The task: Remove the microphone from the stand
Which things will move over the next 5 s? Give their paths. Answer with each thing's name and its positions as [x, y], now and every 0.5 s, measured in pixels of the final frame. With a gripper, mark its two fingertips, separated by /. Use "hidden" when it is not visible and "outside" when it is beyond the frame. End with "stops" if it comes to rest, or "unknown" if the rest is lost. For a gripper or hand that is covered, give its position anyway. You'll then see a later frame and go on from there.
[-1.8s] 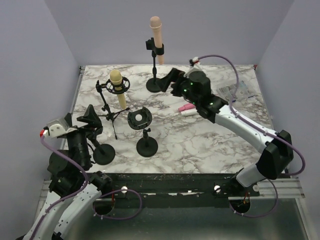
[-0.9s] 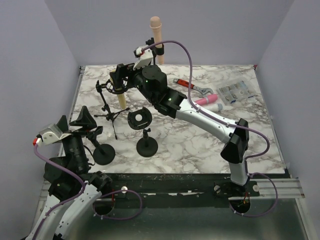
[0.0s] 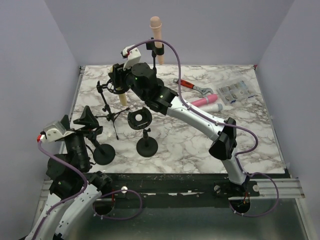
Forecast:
yellow microphone: [118, 86] [128, 58] [165, 61] [199, 96] [203, 105] [201, 115] [201, 120] [202, 122] [201, 124] [199, 121] [199, 121]
robot's left gripper: [67, 114]/[86, 106] [69, 113]/[89, 105] [70, 113]/[90, 104] [75, 111]/[95, 103] [77, 110]/[97, 103] [77, 111]/[97, 103] [76, 111]/[96, 104] [76, 111]/[96, 103] [76, 111]/[96, 103] [78, 110]/[98, 103] [81, 108]/[103, 102]
robot's right gripper: [110, 74]/[120, 70] [118, 52]/[130, 49] [167, 46]/[179, 46] [198, 89]/[209, 91] [217, 90]/[223, 97] [221, 107]/[222, 116] [221, 115]/[220, 124] [220, 116]/[219, 124] [219, 117]/[218, 126] [219, 110]/[221, 126] [199, 106]/[209, 115]

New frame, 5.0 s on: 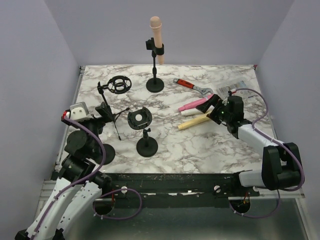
robot's left gripper: [82, 108]/[103, 102] [87, 102]/[108, 100] [90, 102]/[107, 100] [94, 110]/[108, 108] [100, 110]/[109, 109] [101, 109]/[108, 108] [104, 110]/[108, 109] [106, 109]/[109, 109] [109, 110]/[111, 109] stops
robot's right gripper: [198, 107]/[207, 115] [194, 109]/[203, 114] [191, 111]/[200, 114] [184, 114]/[194, 115] stops

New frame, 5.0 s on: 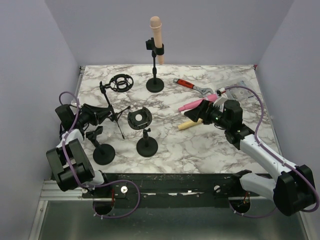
black tripod stand with ring shock mount: [115, 98] [114, 98] [114, 98] [114, 98] [114, 98] [115, 98] [117, 98] [116, 97] [113, 98] [108, 104] [103, 106]
robot's left gripper: [109, 111]/[109, 108] [96, 107]/[103, 100] [101, 113]/[113, 110] [104, 113]/[111, 111] [107, 112]/[110, 111] [110, 110]/[111, 110] [112, 111]/[113, 109] [113, 109]/[112, 107] [106, 106]/[107, 98] [101, 118]/[108, 109] [95, 116]/[105, 109]

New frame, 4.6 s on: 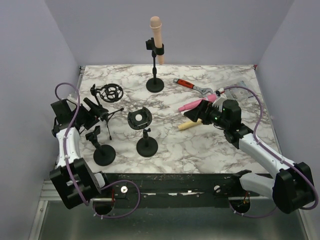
peach microphone: [158, 40] [158, 40] [158, 40] [158, 40] [158, 40] [158, 40] [158, 40] [155, 40] [159, 40] [147, 57] [141, 70]
black tripod stand with ring shock mount: [107, 104] [102, 106] [98, 107] [96, 109] stops
black round-base stand with clip: [155, 69] [155, 69] [155, 69] [155, 69] [155, 69] [155, 69] [155, 69] [154, 69] [155, 69] [146, 86] [140, 101]
robot's left gripper: [99, 118]/[107, 110] [94, 116]/[104, 109] [97, 92]/[111, 89] [119, 85]/[134, 86] [117, 88]/[131, 90] [122, 90]/[137, 94] [122, 92]/[137, 95] [121, 92]/[136, 95] [120, 92]/[136, 95] [115, 90]/[131, 91] [113, 87]/[129, 91]
robot's right gripper: [185, 113]/[195, 115] [185, 113]/[195, 114] [185, 113]/[196, 115] [185, 113]/[196, 116] [178, 87]/[190, 90] [166, 54]/[179, 56] [153, 34]/[168, 33] [143, 41]/[159, 39] [153, 38]/[160, 37] [138, 60]/[142, 55] [135, 80]/[135, 74]

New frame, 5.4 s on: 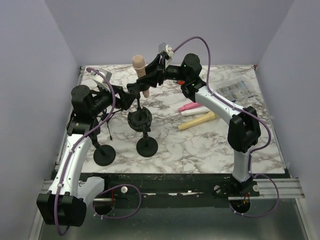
peach microphone: [142, 75] [142, 75] [143, 74] [145, 74] [145, 76] [142, 70] [168, 39] [193, 76] [204, 110] [207, 127] [205, 132]
black round-base stand with clip: [139, 106] [140, 105] [141, 104] [144, 108] [146, 110] [142, 110] [140, 108] [140, 110] stops
robot's left gripper: [123, 87]/[136, 94] [132, 88]/[133, 88] [127, 86]/[141, 94] [128, 84]/[141, 93] [137, 85]/[143, 91] [134, 86]/[137, 88] [131, 85]/[136, 88] [127, 83]/[138, 90] [124, 81]/[138, 90] [117, 81]/[133, 88] [118, 82]/[134, 89]
robot's right gripper: [136, 81]/[137, 75] [138, 80]/[138, 74] [138, 78]/[139, 72] [140, 80]/[139, 75] [141, 82]/[139, 77] [138, 74]/[138, 69] [158, 37]/[162, 32] [187, 72]/[193, 73] [203, 105]/[208, 109] [211, 121]/[214, 127] [207, 127]/[209, 133]

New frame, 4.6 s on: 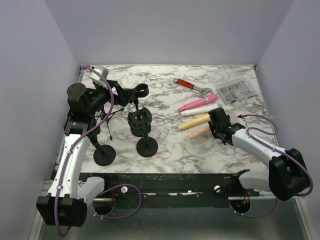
robot's left gripper: [117, 81]/[133, 89] [118, 82]/[134, 89] [118, 82]/[133, 89] [118, 83]/[134, 90] [119, 84]/[134, 90] [123, 84]/[135, 89] [123, 84]/[136, 88] [123, 95]/[136, 97] [123, 101]/[137, 102] [124, 103]/[141, 106] [130, 103]/[139, 106]
robot's right gripper: [212, 123]/[214, 129] [207, 127]/[209, 133] [206, 124]/[208, 132] [205, 119]/[209, 132] [206, 113]/[212, 127] [206, 111]/[214, 124] [212, 105]/[220, 117] [214, 106]/[223, 117] [214, 108]/[223, 119] stops

